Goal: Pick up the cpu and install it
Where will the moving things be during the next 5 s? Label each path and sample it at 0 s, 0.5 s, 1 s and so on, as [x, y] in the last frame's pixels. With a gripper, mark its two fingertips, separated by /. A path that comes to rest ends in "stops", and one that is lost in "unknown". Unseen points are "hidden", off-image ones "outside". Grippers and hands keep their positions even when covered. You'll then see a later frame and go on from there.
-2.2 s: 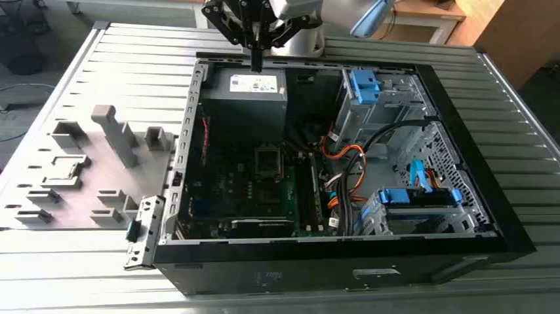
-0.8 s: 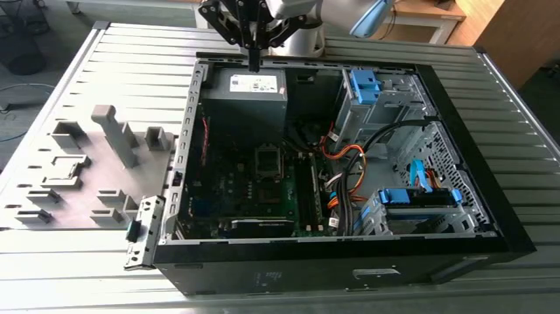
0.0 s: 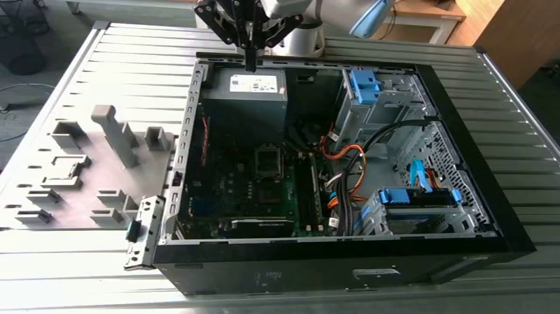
gripper: [253, 69]/[253, 69] [251, 69]/[250, 69] [248, 69]/[247, 69] [244, 69]/[244, 69] [239, 69]/[239, 69] [235, 69]/[234, 69] [230, 69]/[229, 69] [224, 69]/[224, 69] [219, 69]/[219, 69] [214, 69]/[214, 69] [208, 69]/[207, 69]

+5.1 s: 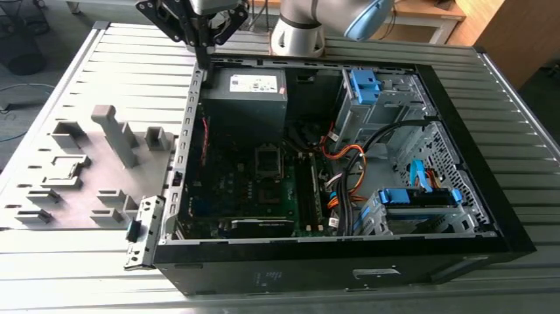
gripper: [207, 69]/[206, 69] [200, 69]/[200, 69] [193, 69]/[192, 69] [185, 69]/[184, 69] [177, 68]/[177, 68] [170, 68]/[170, 68] [163, 68]/[163, 68] [155, 68]/[154, 68] [146, 68]/[146, 68] [138, 68]/[137, 68] [129, 68]/[129, 68]

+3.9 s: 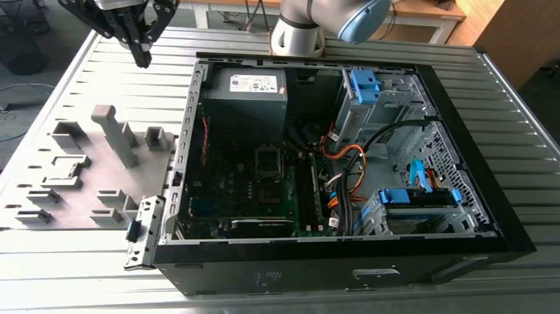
gripper: [148, 68]/[148, 68] [139, 68]/[139, 68] [131, 68]/[131, 68] [122, 68]/[122, 68] [114, 68]/[113, 68] [105, 68]/[105, 68] [98, 68]/[97, 68] [91, 68]/[91, 68] stops

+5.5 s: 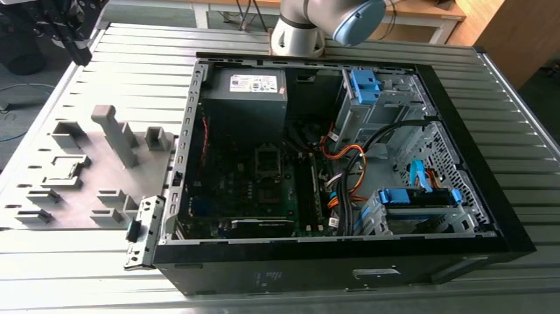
gripper: [87, 68]/[87, 68] [84, 69]/[84, 69] [78, 72]/[77, 72] [71, 78]/[70, 77] [65, 85]/[64, 85] [62, 91]/[61, 91] [59, 98]/[58, 98] [58, 104]/[58, 104] stops

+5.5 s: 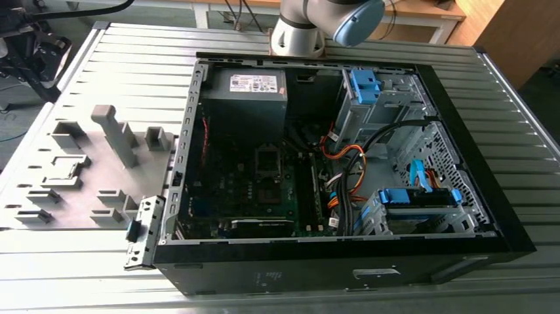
gripper: [57, 106]/[57, 106] [56, 106]/[56, 106] [56, 106]/[56, 106] [55, 107]/[55, 107] [54, 110]/[54, 110] [53, 113]/[53, 113] [53, 117]/[52, 117] [52, 120]/[51, 120] [50, 123]/[50, 123] [50, 128]/[49, 128] [50, 132]/[50, 132]

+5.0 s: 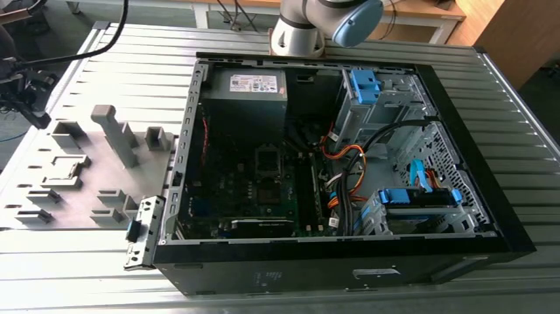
gripper: [50, 132]/[50, 132] [51, 138]/[51, 138] [52, 141]/[52, 141] [52, 145]/[51, 145] [52, 148]/[51, 148] [52, 153]/[52, 153] [53, 157]/[53, 157] [55, 161]/[55, 161] [57, 164]/[57, 164] [60, 166]/[60, 166] [61, 168]/[60, 168]

